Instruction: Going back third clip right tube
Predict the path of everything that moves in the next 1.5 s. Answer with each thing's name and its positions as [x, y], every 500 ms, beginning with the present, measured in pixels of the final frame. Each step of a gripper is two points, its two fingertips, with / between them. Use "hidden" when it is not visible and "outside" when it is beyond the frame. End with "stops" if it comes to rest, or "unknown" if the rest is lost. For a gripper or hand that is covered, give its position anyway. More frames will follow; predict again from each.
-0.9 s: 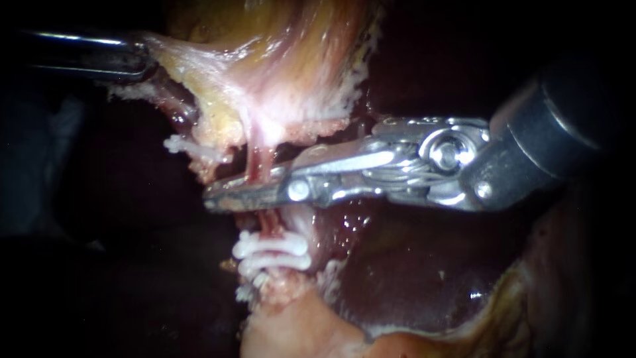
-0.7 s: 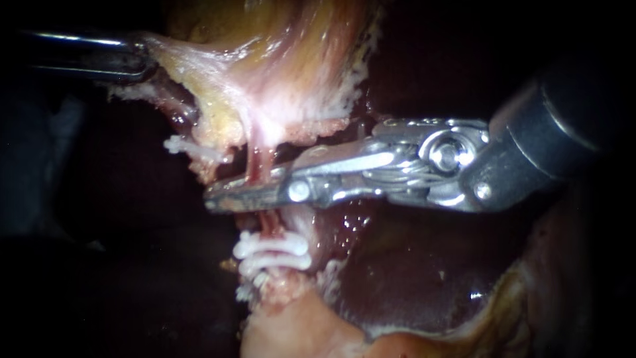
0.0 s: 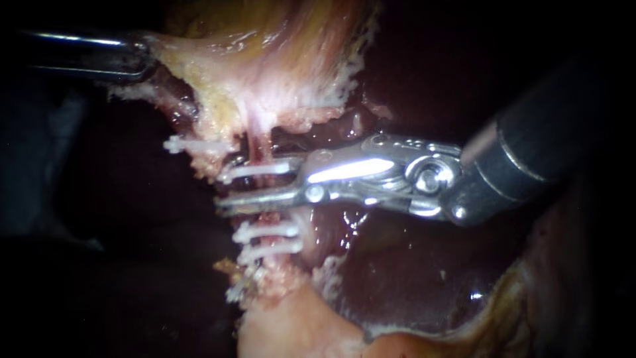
white surgical clip: [255, 172] [261, 163] [263, 163] [275, 165]
yellowish gallbladder: [262, 61] [263, 59] [266, 59] [276, 61]
left gripper: [152, 48]/[150, 73] [152, 48]/[150, 74] [156, 51]/[154, 76] [173, 58]/[169, 83]
right gripper: [225, 171]/[218, 208] [304, 165]/[292, 224] [379, 167]/[379, 234] [386, 170]/[388, 238]

